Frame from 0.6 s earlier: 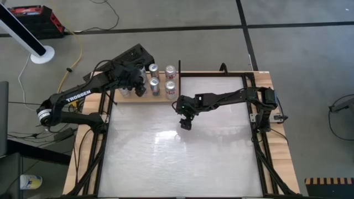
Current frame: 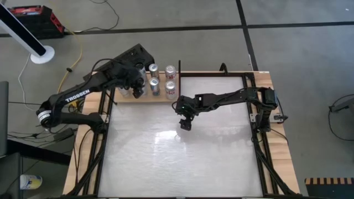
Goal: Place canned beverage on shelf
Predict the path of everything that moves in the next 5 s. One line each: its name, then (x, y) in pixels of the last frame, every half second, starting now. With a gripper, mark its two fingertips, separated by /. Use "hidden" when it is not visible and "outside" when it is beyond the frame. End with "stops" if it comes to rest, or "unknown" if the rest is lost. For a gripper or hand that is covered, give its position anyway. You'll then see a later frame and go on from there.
robot's left gripper: (139, 80)/(143, 87) (139, 79)/(143, 85) (139, 79)/(143, 86) (139, 78)/(144, 86) (137, 76)/(143, 85) (136, 74)/(142, 84) (137, 65)/(144, 75) (157, 102)/(157, 113) (148, 111)/(148, 114) (140, 109)/(140, 109) (140, 112)/(140, 112)
robot's right gripper: (179, 123)/(181, 113) (179, 123)/(181, 113) (179, 123)/(180, 114) (179, 123)/(180, 114) (179, 123)/(180, 114) (179, 123)/(181, 114) (180, 120)/(181, 111) (197, 108)/(197, 108) (207, 109)/(207, 108) (212, 110)/(212, 109) (215, 107)/(215, 106)

